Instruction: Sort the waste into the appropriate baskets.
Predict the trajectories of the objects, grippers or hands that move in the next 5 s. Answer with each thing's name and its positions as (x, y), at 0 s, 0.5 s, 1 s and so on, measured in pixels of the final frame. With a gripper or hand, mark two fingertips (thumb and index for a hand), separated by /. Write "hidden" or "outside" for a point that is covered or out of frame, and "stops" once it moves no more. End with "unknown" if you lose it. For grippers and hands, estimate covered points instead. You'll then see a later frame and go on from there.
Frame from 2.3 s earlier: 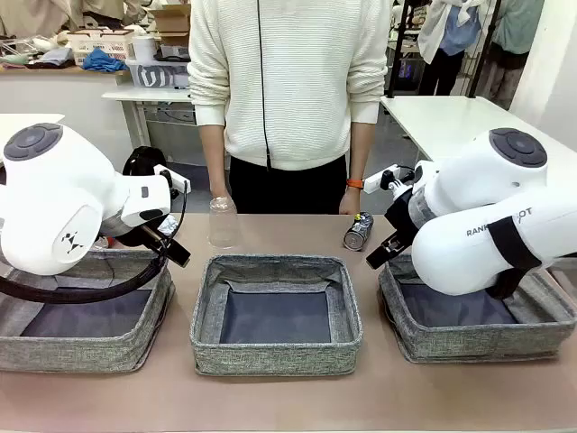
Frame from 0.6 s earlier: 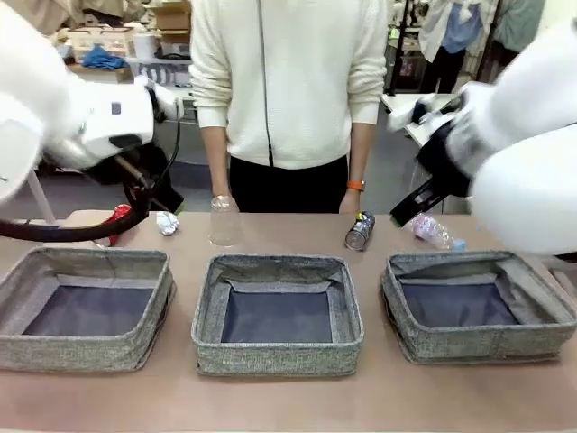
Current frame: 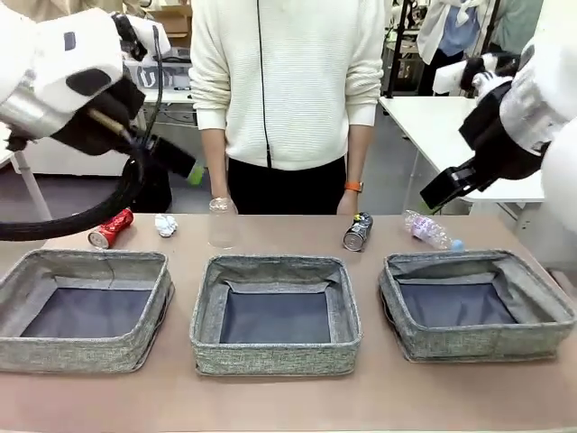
hand on the right: (339, 221)/(344, 234) (339, 220)/(344, 232) (339, 219)/(344, 231) (337, 215)/(344, 221) (328, 188)/(345, 201) (323, 170)/(350, 190) stops
robot's left gripper: (192, 175)/(150, 155) (89, 92)/(87, 123) outside outside outside stops
robot's right gripper: (478, 184)/(429, 203) (534, 173)/(504, 145) outside outside outside outside outside (553, 187)/(517, 152) (437, 215)/(398, 206) (441, 216)/(402, 208) (396, 223)/(362, 211)

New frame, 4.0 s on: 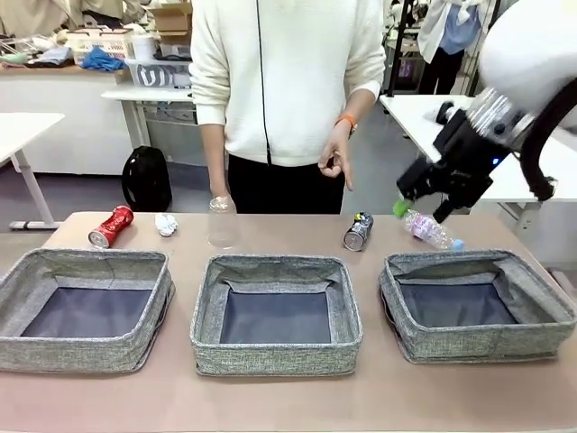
crushed black can: (358, 232) (358, 232) (358, 232) (358, 232) (358, 232) (358, 232) (358, 232) (358, 232) (359, 231) (362, 232) (381, 225)
hand on the right: (321, 169)/(351, 190) (321, 170)/(350, 191) (322, 170)/(350, 192) (322, 171)/(350, 193) (320, 171)/(348, 194) (321, 172)/(349, 194) (321, 172)/(349, 195) (321, 172)/(348, 196) (321, 172)/(348, 196) (320, 172)/(347, 195) (321, 186)/(334, 200)
robot's right gripper: (437, 215)/(398, 206) (441, 216)/(402, 208) (396, 223)/(362, 211) (384, 231)/(353, 220) (381, 231)/(351, 215) (380, 233)/(349, 217) (381, 239)/(350, 224) (363, 233)/(363, 233) (362, 231)/(358, 229) (367, 233)/(354, 227) (399, 234)/(383, 225)

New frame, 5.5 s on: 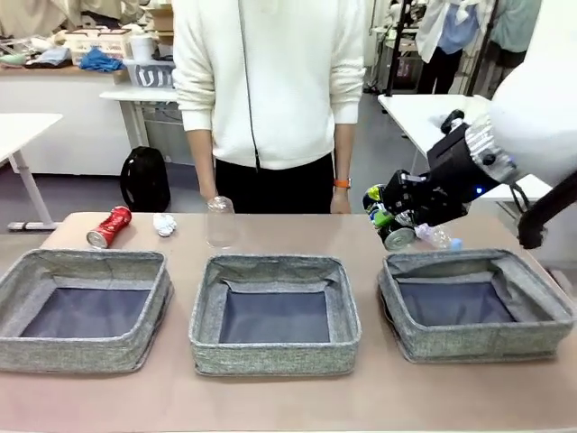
crushed black can: (389, 219) (359, 199) (316, 158) (274, 117) (264, 72) (262, 71) (262, 71) (262, 71) (262, 71) (262, 71) (303, 92)
hand on the left: (221, 217)/(215, 231) (210, 222)/(204, 235) (212, 223)/(206, 237) (214, 225)/(207, 238) (224, 224)/(218, 237) stops
hand on the right: (333, 220)/(338, 232) (318, 219)/(325, 232) (319, 220)/(326, 233) (320, 221)/(327, 234) (330, 223)/(337, 235) (329, 224)/(336, 236) (331, 214)/(335, 224) (333, 204)/(333, 211) (364, 199)/(385, 213) (385, 202)/(425, 225) (386, 203)/(428, 227)
robot's right gripper: (398, 229)/(380, 221) (365, 210)/(347, 199) (263, 174)/(235, 162) (282, 127)/(252, 124) (273, 89)/(243, 84) (273, 86)/(243, 80) (272, 86)/(242, 81) (272, 86)/(242, 81) (272, 86)/(242, 81) (272, 86)/(242, 81) (284, 96)/(254, 93)

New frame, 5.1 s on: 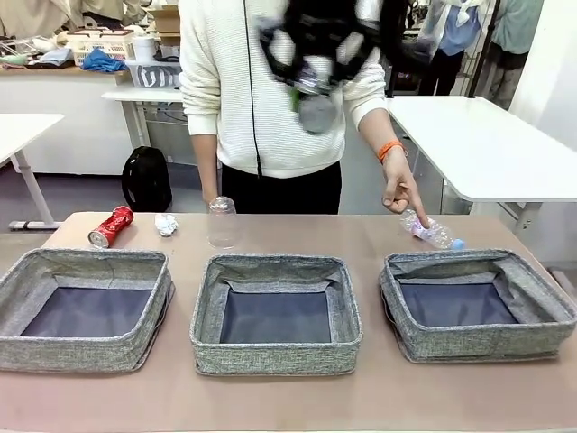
crushed black can: (314, 97) (406, 176) (478, 243) (466, 268) (454, 292) (447, 307) stops
hand on the left: (222, 224)/(216, 237) (222, 224)/(216, 237) (222, 224)/(216, 237) (222, 223)/(217, 237) (222, 223)/(217, 237) (222, 223)/(217, 236) (217, 224)/(211, 237) (209, 225)/(203, 238) (211, 224)/(205, 238) (219, 223)/(213, 236) (226, 221)/(221, 234)
hand on the right: (386, 203)/(428, 227) (387, 203)/(429, 227) (388, 203)/(430, 227) (387, 202)/(429, 227) (387, 202)/(429, 226) (377, 198)/(405, 217) (348, 205)/(354, 216) (321, 222)/(328, 235) (316, 223)/(323, 235) (318, 223)/(324, 235) (325, 223)/(331, 236)
robot's right gripper: (312, 103)/(283, 103) (474, 194)/(445, 194) (491, 236)/(466, 232) (493, 248)/(468, 243) (503, 252)/(455, 240) (504, 252)/(452, 239) (471, 237)/(426, 212) (498, 176)/(490, 120) (557, 139)/(575, 74) (543, 148)/(555, 84) (547, 147)/(560, 82)

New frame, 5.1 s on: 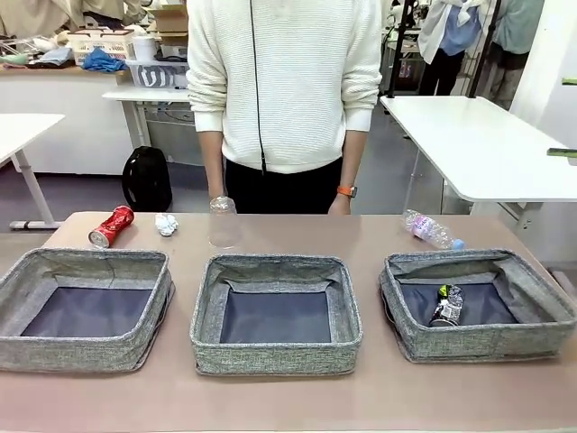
hand on the left: (227, 220)/(222, 234) (214, 202)/(199, 214) (203, 187)/(180, 199) (202, 188)/(176, 201) (204, 188)/(178, 200) stops
robot's left gripper: outside outside outside outside outside (71, 143)/(12, 164) (91, 158)/(34, 173) (125, 178)/(78, 180) (145, 217)/(110, 215) (150, 216)/(115, 215) (168, 211)/(138, 213)

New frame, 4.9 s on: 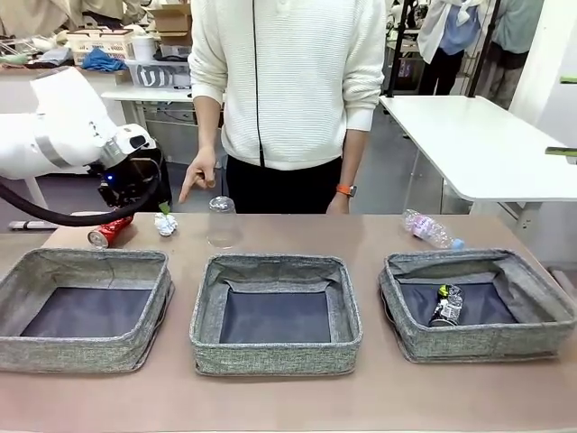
crumpled white paper: (166, 225) (166, 225) (165, 225) (164, 225) (162, 226) (160, 226) (117, 179) (86, 181) (112, 167) (194, 118) (249, 100)
hand on the left: (205, 188)/(180, 202) (206, 188)/(182, 202) (208, 188)/(184, 202) (208, 188)/(185, 202) (207, 188)/(184, 202) (205, 188)/(181, 201) (208, 200)/(200, 204) (211, 219)/(204, 231) (210, 220)/(204, 234) (216, 221)/(210, 235) (234, 218)/(228, 231)
hand on the right: (326, 223)/(333, 235) (326, 223)/(333, 235) (326, 223)/(332, 235) (325, 222)/(332, 235) (325, 221)/(331, 234) (322, 221)/(328, 234) (315, 220)/(321, 233) (312, 218)/(319, 231) (314, 220)/(320, 233) (323, 221)/(329, 234) (337, 222)/(344, 235)
robot's left gripper: (166, 213)/(134, 215) (173, 216)/(144, 217) (179, 224)/(151, 226) (169, 229)/(162, 229) (166, 229)/(165, 229) (166, 229)/(162, 229) (126, 186)/(122, 187) (93, 189)/(88, 189) (115, 172)/(111, 173) (216, 132)/(210, 131) (271, 121)/(265, 120)

